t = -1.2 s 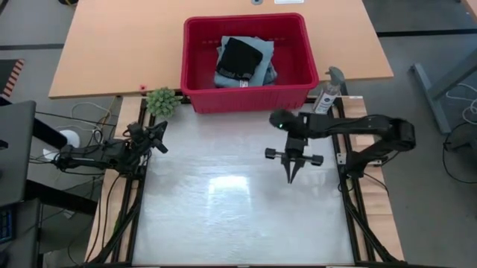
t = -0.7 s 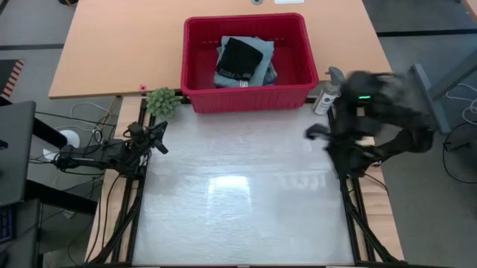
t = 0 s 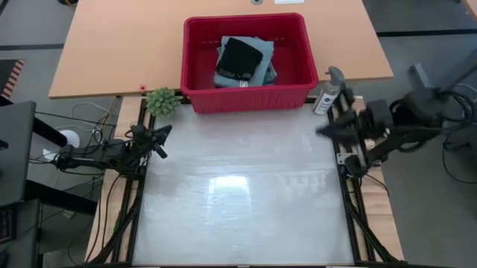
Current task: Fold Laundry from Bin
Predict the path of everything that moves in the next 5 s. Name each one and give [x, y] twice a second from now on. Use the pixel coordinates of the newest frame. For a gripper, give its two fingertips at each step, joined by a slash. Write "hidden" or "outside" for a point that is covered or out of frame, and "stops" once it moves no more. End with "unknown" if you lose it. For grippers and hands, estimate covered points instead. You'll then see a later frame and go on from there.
robot's left gripper: [171, 126]/[171, 126] [172, 128]/[172, 128] [173, 132]/[173, 132] [173, 134]/[173, 134] [173, 134]/[173, 134] [182, 161]/[182, 161] stops
robot's right gripper: [316, 137]/[315, 134] [325, 144]/[324, 142] [325, 155]/[324, 153] [311, 172]/[310, 170] [300, 169]/[300, 167] stops

